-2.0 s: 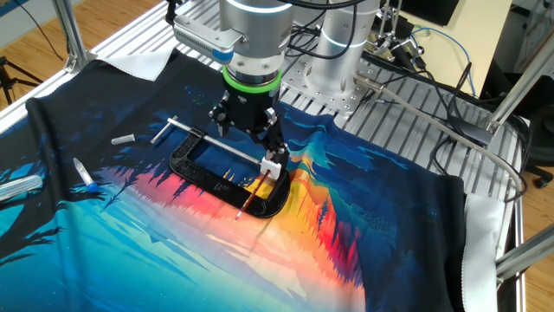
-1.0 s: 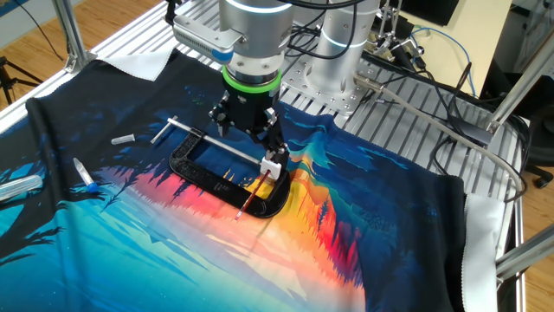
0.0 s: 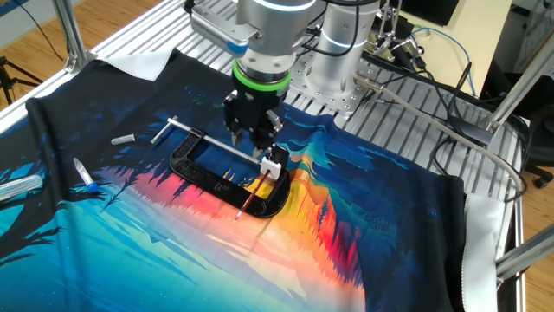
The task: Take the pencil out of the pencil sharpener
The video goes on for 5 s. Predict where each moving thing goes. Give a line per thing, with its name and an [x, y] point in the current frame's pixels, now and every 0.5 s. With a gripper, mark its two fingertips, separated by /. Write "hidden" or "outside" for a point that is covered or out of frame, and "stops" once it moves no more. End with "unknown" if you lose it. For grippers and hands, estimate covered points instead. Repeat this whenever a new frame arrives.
gripper: [255, 152]/[238, 142] [249, 146]/[249, 146] [249, 147]/[249, 147] [250, 146]/[250, 146] [252, 146]/[252, 146] [256, 151]/[256, 151] [260, 169]/[254, 166] [261, 179]/[254, 175] [260, 187]/[253, 182] [259, 191]/[252, 187] [259, 194]/[252, 189]

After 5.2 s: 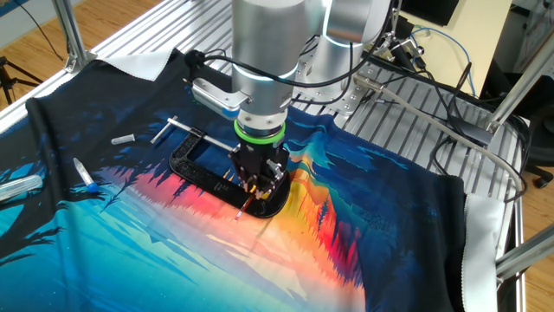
red pencil: [254, 194] [254, 194] [254, 194] [253, 194] [253, 195] [252, 196] [250, 198] [245, 202] [237, 207] [227, 212] [213, 220]
gripper: [260, 194]/[252, 189] [260, 194]/[252, 190] [257, 195]/[254, 192] [257, 194]/[253, 192] [256, 195]/[253, 193] [255, 195]/[253, 194] [253, 198]/[250, 197] [249, 201]/[247, 200] [241, 206]/[239, 205] [228, 212]/[226, 211] [212, 221]/[210, 219]

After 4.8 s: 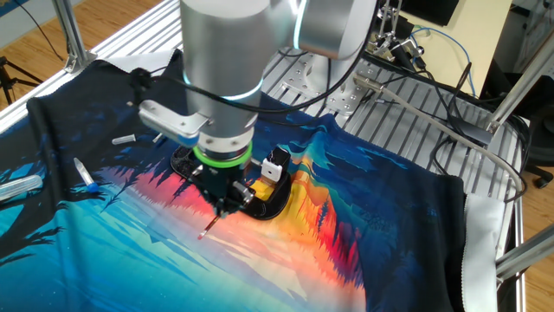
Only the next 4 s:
red pencil: [220, 215] [206, 225] [205, 223] [206, 222] [205, 223] [204, 226] [208, 231] [210, 237] [213, 237]
gripper: [223, 214]/[220, 212] [207, 223]/[205, 222] [208, 221]/[205, 220] [208, 223]/[205, 222] [207, 224]/[205, 223] [208, 223]/[205, 222] [210, 225]/[208, 224] [213, 232]/[211, 231] [215, 237]/[213, 236]

